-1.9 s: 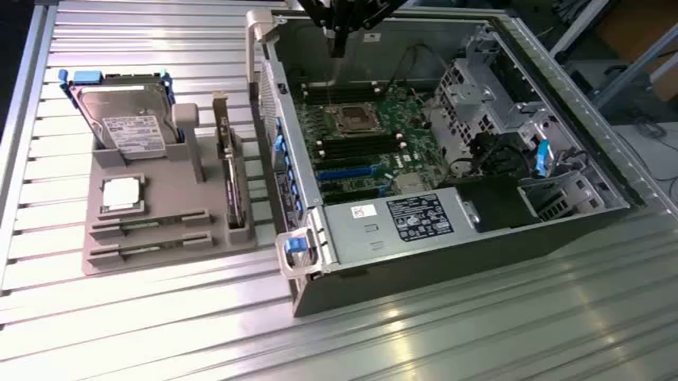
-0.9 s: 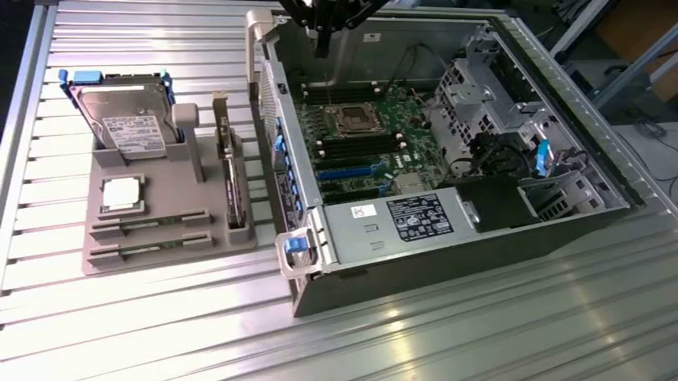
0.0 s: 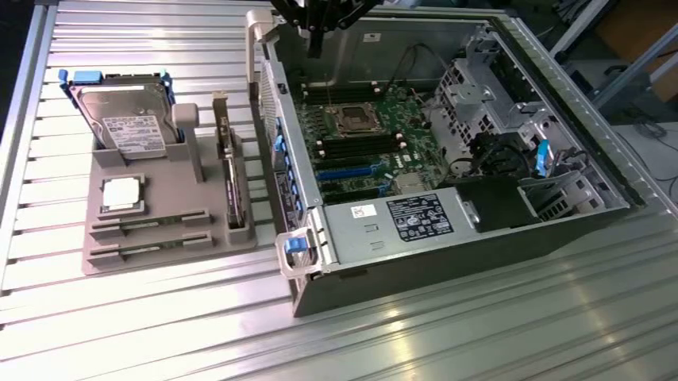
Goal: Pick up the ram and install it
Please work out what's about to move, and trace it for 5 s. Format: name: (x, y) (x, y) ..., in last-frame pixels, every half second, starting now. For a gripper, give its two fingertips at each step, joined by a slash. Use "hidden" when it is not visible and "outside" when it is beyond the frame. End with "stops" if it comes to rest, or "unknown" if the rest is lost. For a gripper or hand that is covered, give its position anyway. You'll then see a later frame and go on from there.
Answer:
gripper: (315, 44)/(315, 44) (311, 44)/(311, 44) (305, 44)/(304, 44) (300, 44)/(299, 44) (294, 45)/(294, 45) (289, 45)/(288, 45) (284, 45)/(284, 45) (278, 45)/(277, 45) (272, 45)/(272, 45) (267, 45)/(266, 45) (262, 45)/(262, 45)

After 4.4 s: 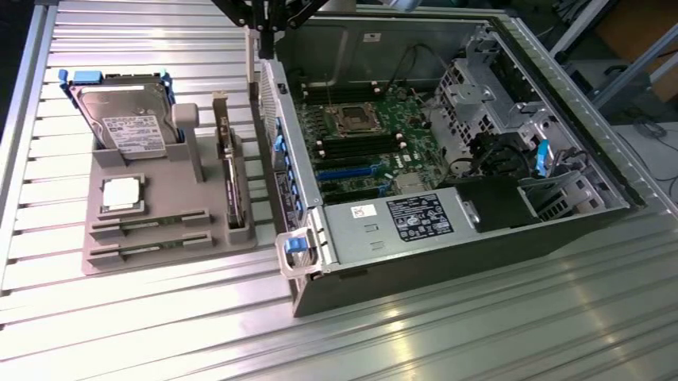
gripper: (268, 45)/(268, 45) (263, 45)/(263, 45) (258, 45)/(257, 45) (249, 45)/(248, 45) (240, 45)/(239, 45) (231, 46)/(230, 46) (225, 46)/(224, 46) (218, 46)/(218, 46) (212, 46)/(211, 46) (204, 46)/(203, 46) (197, 46)/(197, 46)

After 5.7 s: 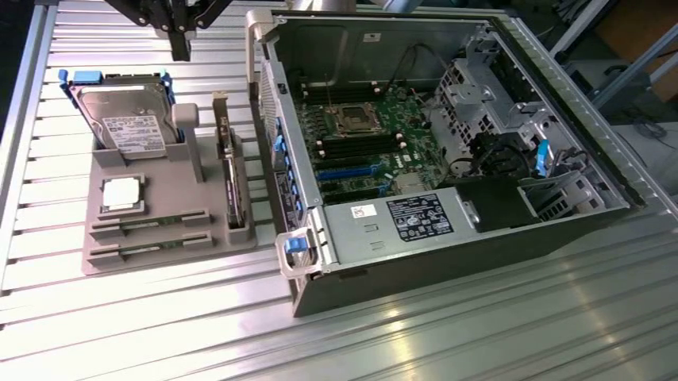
gripper: (183, 46)/(183, 46) (176, 46)/(176, 46) (165, 46)/(164, 46) (152, 47)/(152, 47) (144, 47)/(144, 47) (136, 47)/(135, 47) (124, 47)/(123, 47) (116, 47)/(115, 47) (107, 47)/(106, 47) (100, 47)/(99, 47) (100, 49)/(99, 49)

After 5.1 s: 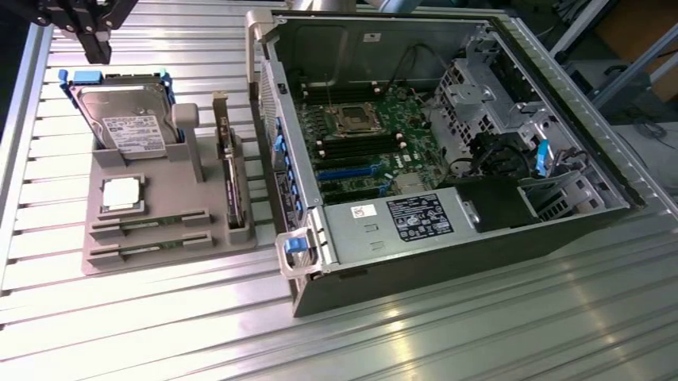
gripper: (100, 49)/(99, 49) (100, 52)/(99, 52) (100, 54)/(99, 54) (99, 56)/(99, 56) (99, 58)/(99, 58) (99, 60)/(99, 60) (99, 65)/(99, 65) (101, 73)/(100, 73) (108, 77)/(108, 77) (111, 81)/(110, 82) (113, 86)/(112, 86)

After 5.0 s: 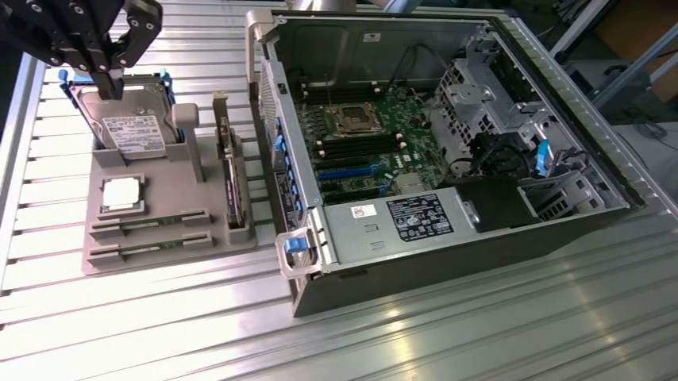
gripper: (113, 86)/(112, 86) (114, 92)/(114, 92) (115, 100)/(114, 100) (115, 107)/(114, 107) (115, 115)/(114, 115) (115, 125)/(114, 125) (115, 132)/(114, 132) stops

